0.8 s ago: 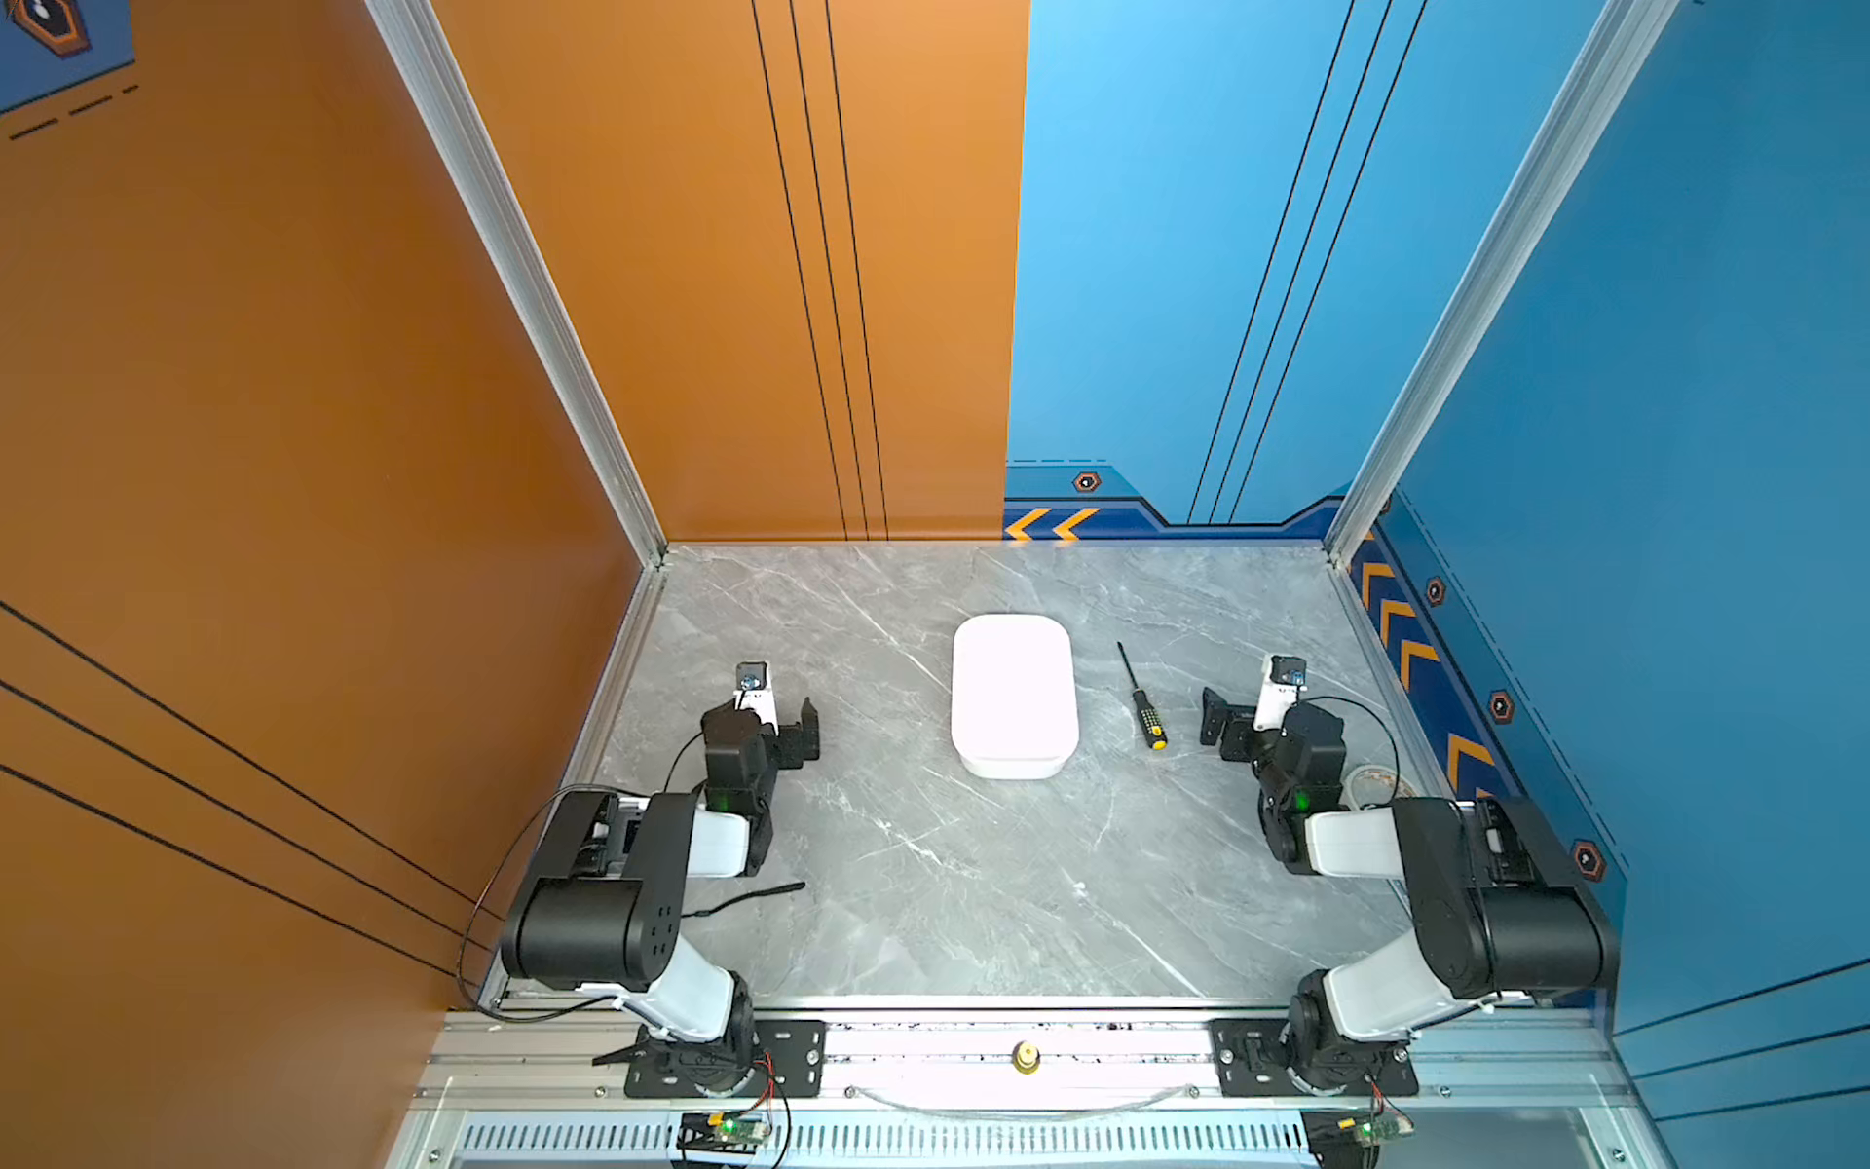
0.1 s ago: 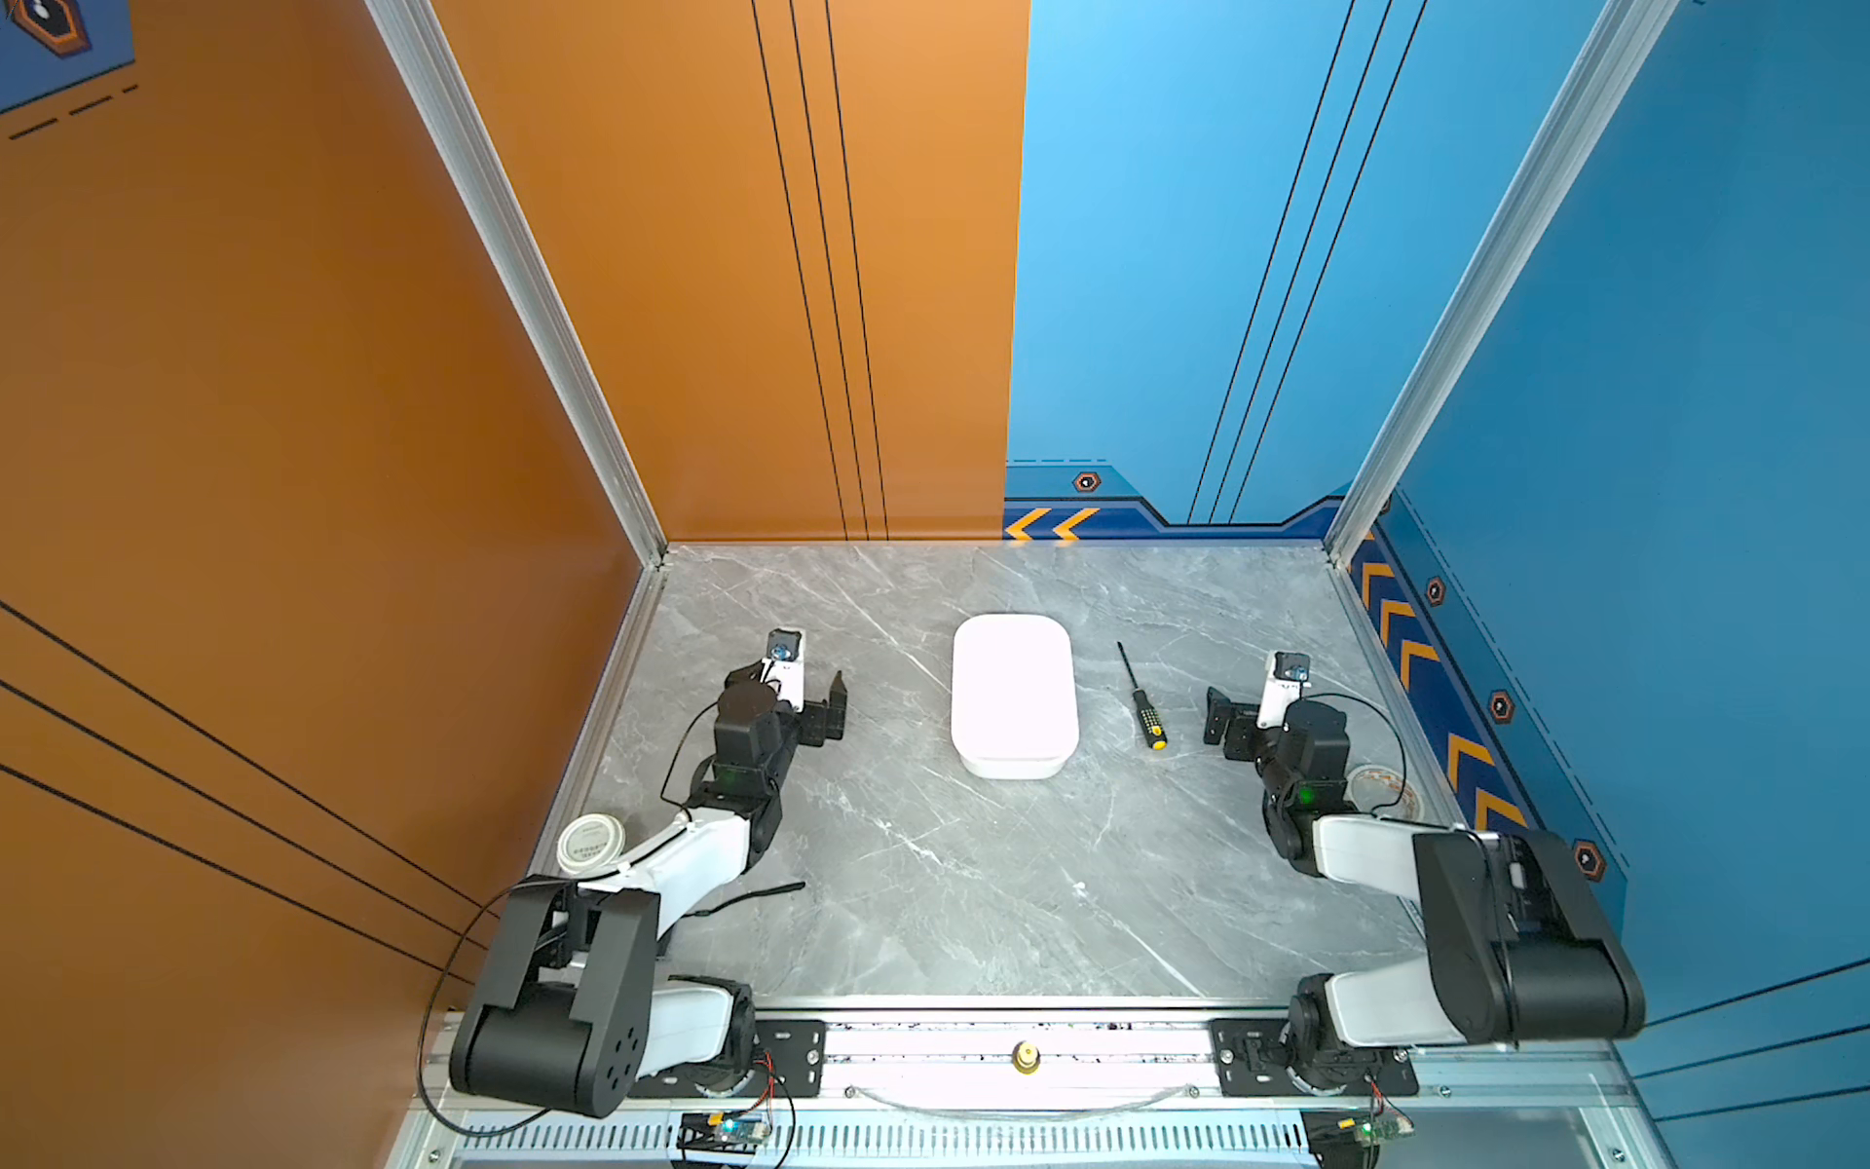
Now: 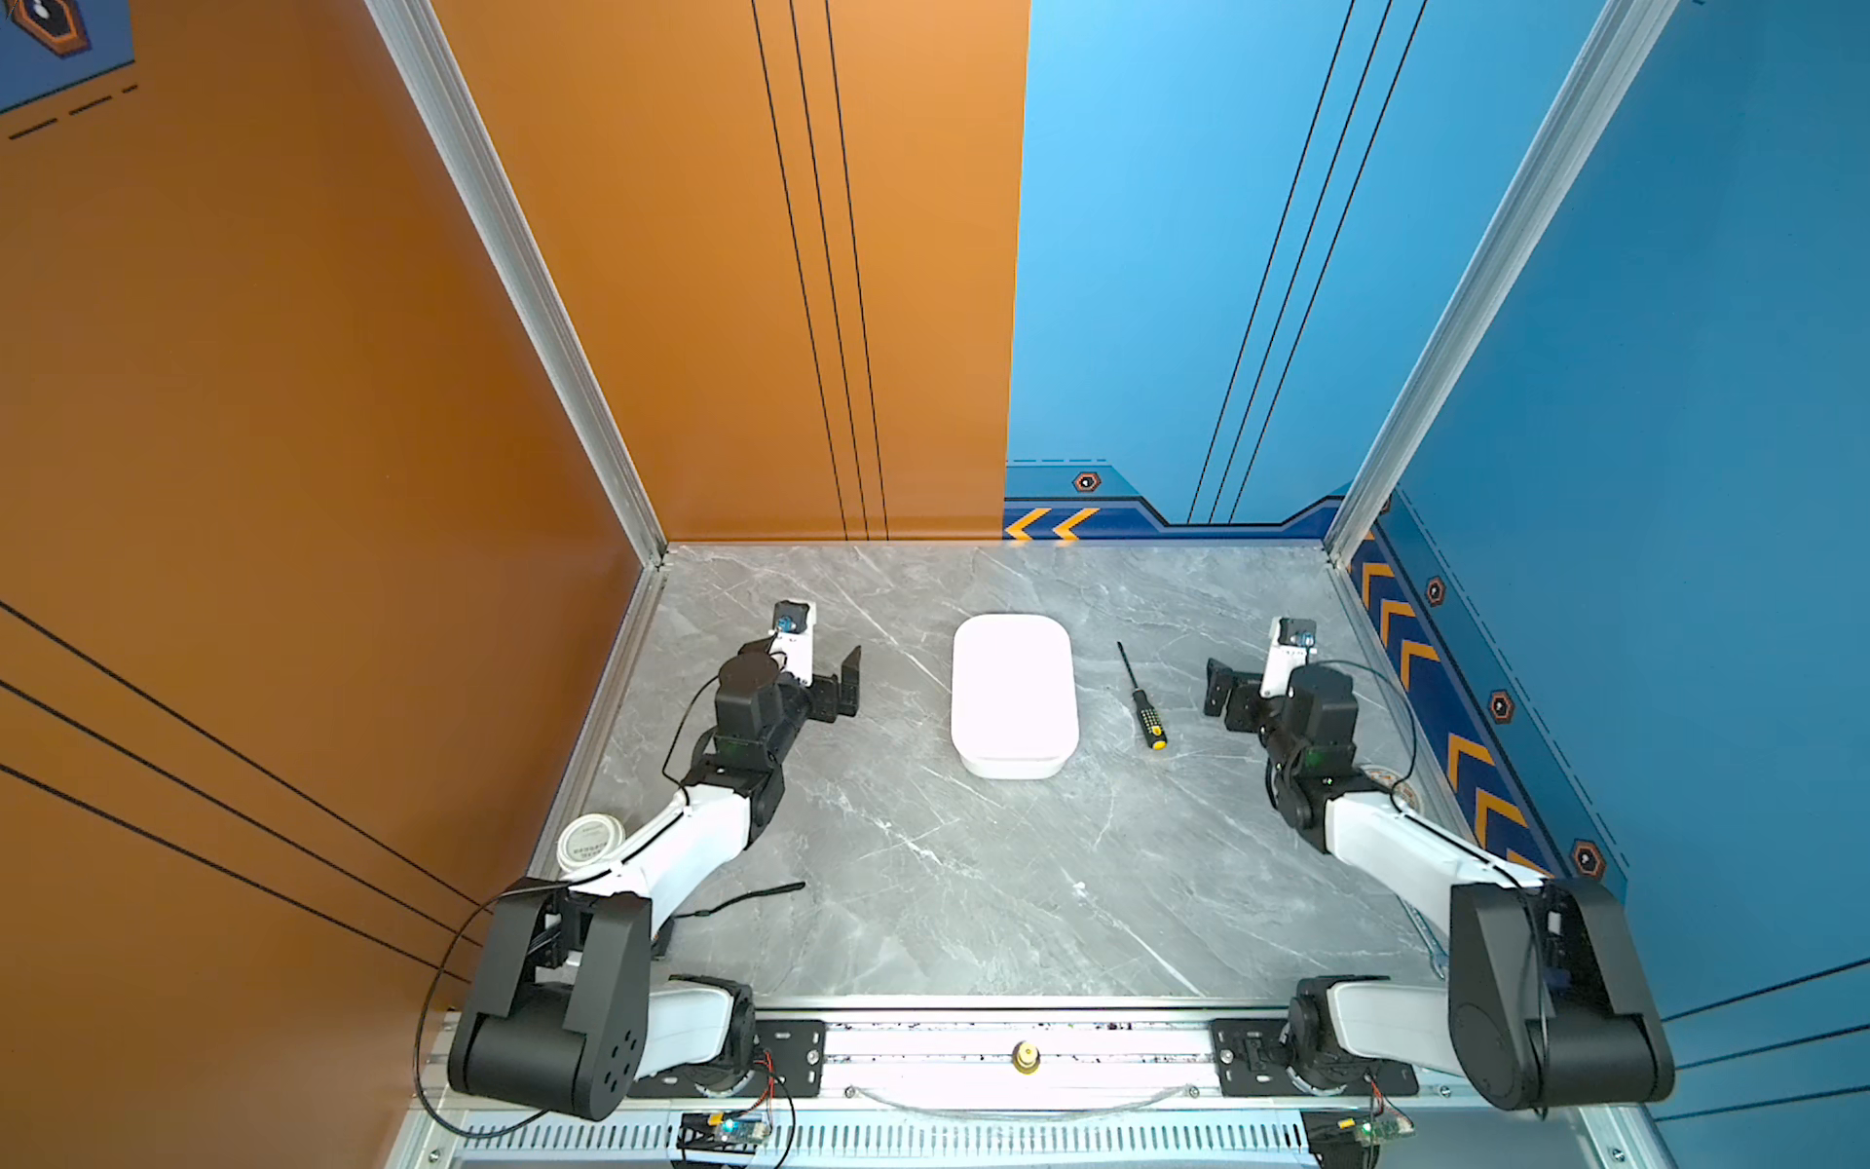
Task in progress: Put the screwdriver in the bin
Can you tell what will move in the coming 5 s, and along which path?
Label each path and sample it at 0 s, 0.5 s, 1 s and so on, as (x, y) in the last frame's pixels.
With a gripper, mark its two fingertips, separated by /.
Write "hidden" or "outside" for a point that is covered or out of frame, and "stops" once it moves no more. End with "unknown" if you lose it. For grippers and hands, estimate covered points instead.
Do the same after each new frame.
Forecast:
black and yellow screwdriver: (1142, 701) (1142, 701) (1142, 701) (1143, 700) (1143, 677) (1110, 624) (1041, 645) (1020, 686) (1024, 699) stops
left gripper: (859, 646)/(777, 646) (915, 666)/(867, 656) (946, 684)/(914, 668) (954, 696)/(921, 679) (952, 690)/(920, 674) (942, 677)/(910, 659) (929, 678)/(897, 662) stops
right gripper: (1210, 658)/(1286, 663) (1152, 693)/(1200, 683) (1128, 718)/(1161, 703) (1134, 728)/(1162, 718) (1137, 708)/(1157, 703) (1100, 659)/(1121, 657) (1031, 677)/(1052, 676) (1010, 714)/(1030, 714) (1012, 726)/(1033, 726) stops

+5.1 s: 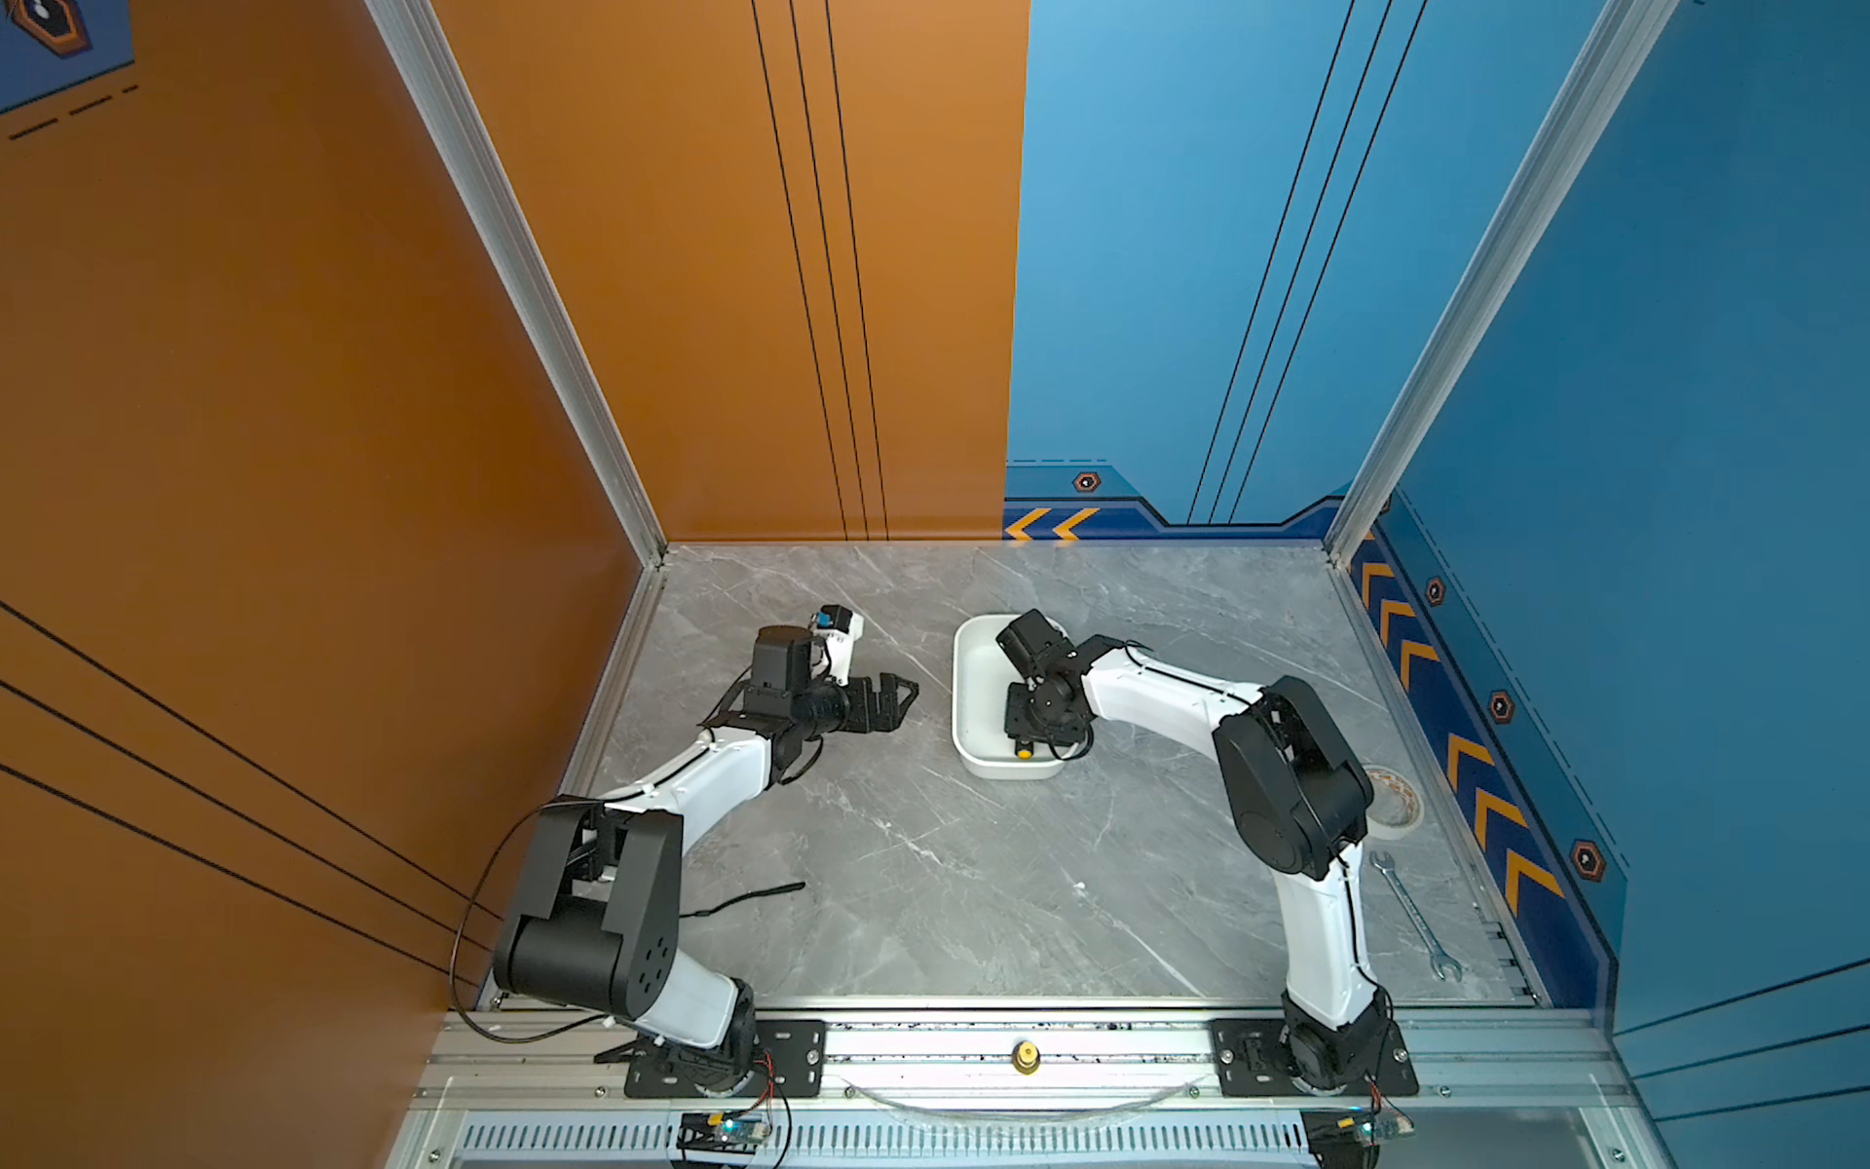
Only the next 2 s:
left gripper: (917, 687)/(885, 672) (915, 690)/(879, 678) (842, 688)/(779, 684) (795, 693)/(718, 693) (795, 701)/(719, 701)
right gripper: (1011, 736)/(1040, 734) (1020, 660)/(1052, 658) (1144, 692)/(1198, 692) (1218, 705)/(1287, 710) (1218, 698)/(1289, 704)

